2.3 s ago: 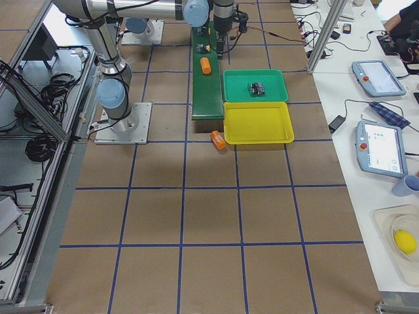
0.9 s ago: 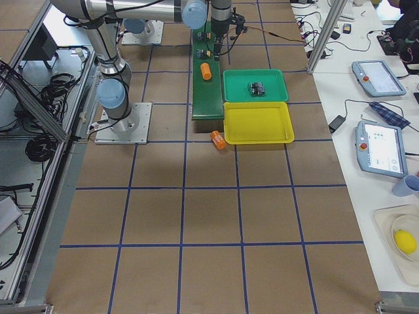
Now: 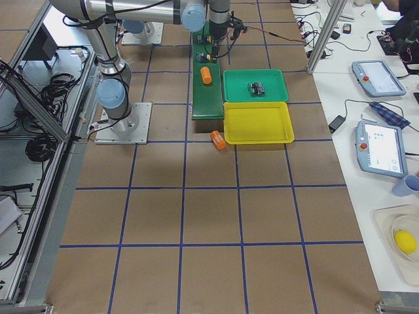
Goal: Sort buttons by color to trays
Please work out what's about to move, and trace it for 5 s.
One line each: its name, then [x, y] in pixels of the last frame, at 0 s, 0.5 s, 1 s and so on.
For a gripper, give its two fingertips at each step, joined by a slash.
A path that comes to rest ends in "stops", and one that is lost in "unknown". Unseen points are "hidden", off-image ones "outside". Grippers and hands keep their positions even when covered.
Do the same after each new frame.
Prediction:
yellow-capped push button: [204, 58] [204, 60] [204, 62] [204, 64] [204, 66] [204, 68] [204, 71] [204, 74] [206, 74] [210, 71] [218, 72]
yellow-capped push button: [204, 39] [204, 42] [204, 44] [204, 46] [204, 48] [204, 50] [204, 51] hidden hidden hidden [205, 60]
plain orange cylinder: [206, 75] [206, 78] [206, 81] [206, 83] [206, 86] [206, 88] [206, 90] [207, 93] [207, 96] [207, 99] [207, 101]
robot's right gripper: [215, 52]/[212, 64] [214, 52]/[212, 64] [214, 52]/[212, 64] [213, 54]/[211, 66] [214, 52]/[211, 64] [211, 54]/[208, 66] [208, 59]/[205, 70] [206, 65]/[204, 75] [206, 69]/[204, 79] [208, 73]/[207, 77] [228, 69]/[227, 73]

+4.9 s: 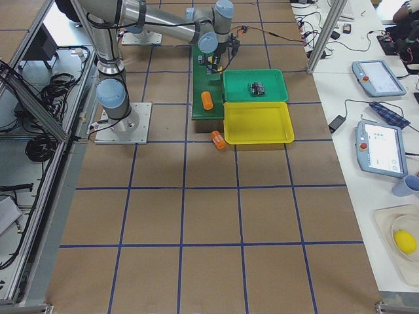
yellow-capped push button: [214, 69] [239, 89] [257, 106] [256, 113] [255, 121] stops
yellow-capped push button: [205, 60] hidden hidden hidden [205, 70] [205, 72] [205, 75] [205, 77] [205, 79] [208, 80] [211, 80]
plain orange cylinder: [207, 101] [207, 104] [207, 107] [207, 110] [208, 113] [211, 118] [214, 124] [217, 129] stops
robot's right gripper: [223, 69]/[222, 73] [249, 82]/[248, 86] [259, 105]/[259, 109] [258, 103]/[257, 115] [243, 76]/[242, 91] [222, 56]/[221, 69] [215, 59]/[215, 71] [209, 68]/[208, 80] [207, 71]/[206, 83] [203, 78]/[202, 86] [207, 81]/[207, 86]

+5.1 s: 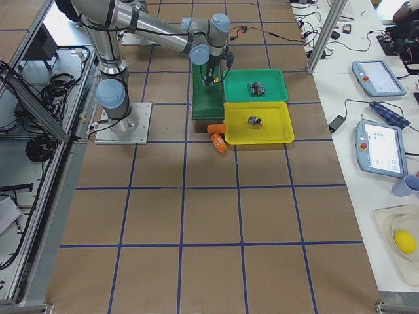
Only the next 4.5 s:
yellow-capped push button: [211, 80] [238, 86] [257, 93] [257, 105] [257, 114] stops
plain orange cylinder: [217, 129] [216, 129] [216, 130] [215, 134] [215, 136] stops
orange cylinder with white print: [219, 143] [218, 143] [217, 144] [212, 146] [207, 148] [203, 149] [200, 151] stops
robot's right gripper: [209, 80]/[208, 85] [234, 78]/[234, 84] [255, 97]/[255, 102] [256, 102]/[256, 110] [248, 84]/[247, 97] [223, 52]/[222, 65] [212, 45]/[212, 58] [210, 53]/[209, 66] stops

